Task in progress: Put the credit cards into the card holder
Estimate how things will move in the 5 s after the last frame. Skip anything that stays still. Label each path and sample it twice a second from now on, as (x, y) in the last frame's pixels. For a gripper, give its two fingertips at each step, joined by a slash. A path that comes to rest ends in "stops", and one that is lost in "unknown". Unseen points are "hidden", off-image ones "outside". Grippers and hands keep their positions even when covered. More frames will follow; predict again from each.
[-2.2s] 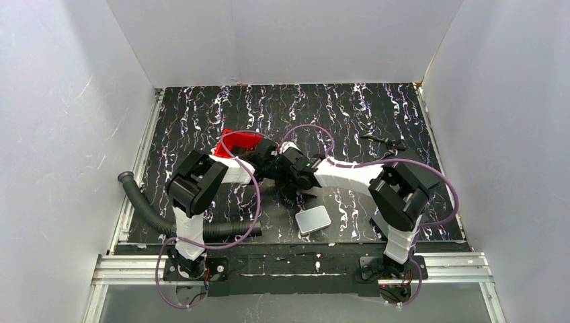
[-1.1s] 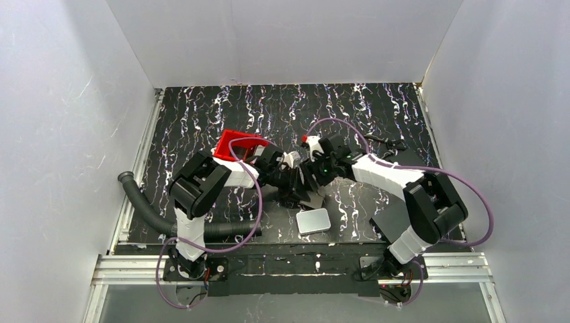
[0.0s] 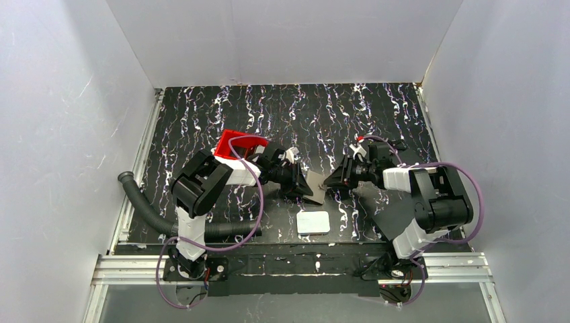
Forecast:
robot's right gripper: (324, 181)/(327, 183) (319, 181)/(320, 182) (326, 169)/(328, 171) (322, 179)/(324, 180) (321, 183)/(322, 184) (319, 184)/(322, 185) (318, 185)/(322, 186) (318, 185)/(320, 186) stops

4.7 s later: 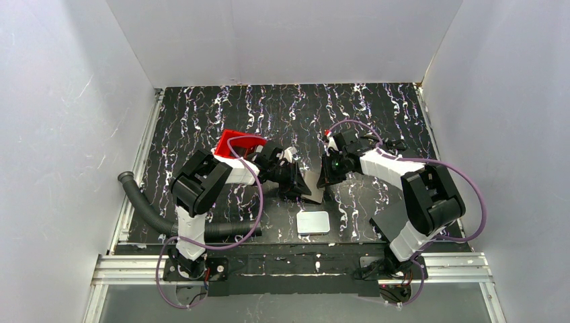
robot's left gripper: (308, 195)/(310, 193) (308, 195)/(310, 194) (308, 195)/(310, 194) (307, 195)/(309, 194) (306, 195)/(308, 193) (307, 194)/(310, 193) (308, 194)/(310, 193) (308, 194)/(310, 193) (308, 194)/(310, 193) (307, 194)/(310, 193) (291, 192)/(303, 190)

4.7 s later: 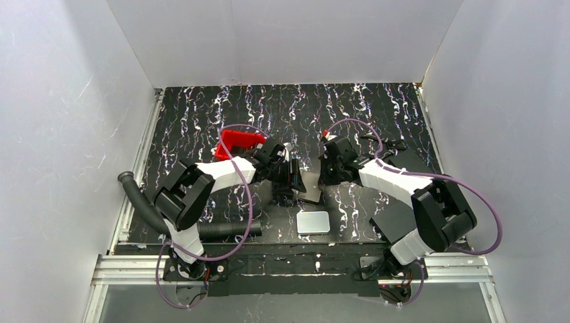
robot's left gripper: (294, 193)/(305, 191) (308, 186)/(308, 186) (309, 190)/(309, 190) stops

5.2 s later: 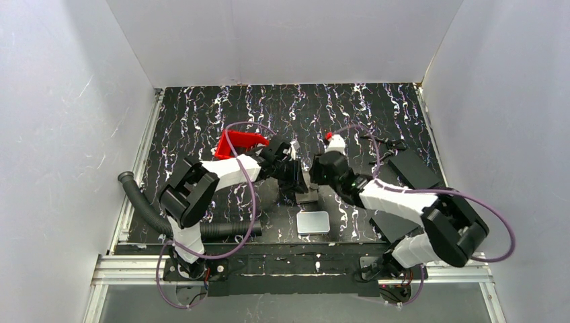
robot's left gripper: (304, 191)/(306, 190) (298, 175)/(299, 175) (299, 184)/(300, 184) stops
robot's right gripper: (311, 171)/(318, 171) (313, 186)/(323, 179) (311, 189)/(316, 182) (310, 169)/(319, 164) (314, 177)/(322, 175) (307, 185)/(314, 182) (308, 184)/(313, 182) (309, 185)/(313, 183) (312, 183)/(312, 183) (310, 183)/(310, 183) (308, 182)/(308, 182)

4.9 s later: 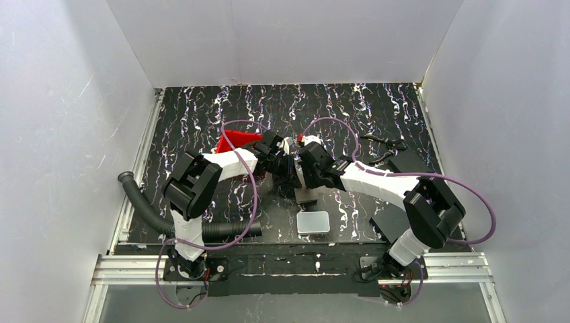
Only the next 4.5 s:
robot's left gripper: (300, 186)/(301, 186) (300, 186)/(301, 186) (300, 186)/(301, 186) (300, 186)/(301, 186) (300, 186)/(301, 186) (300, 186)/(301, 186) (300, 186)/(302, 186) (300, 188)/(301, 187) (300, 178)/(307, 177) (284, 151)/(302, 149)
robot's right gripper: (308, 182)/(308, 182) (307, 184)/(307, 184) (308, 183)/(308, 183) (308, 183)/(308, 183) (308, 184)/(308, 184) (303, 184)/(303, 184) (304, 184)/(304, 184) (305, 186)/(305, 186) (314, 163)/(321, 164) (328, 151)/(349, 148)

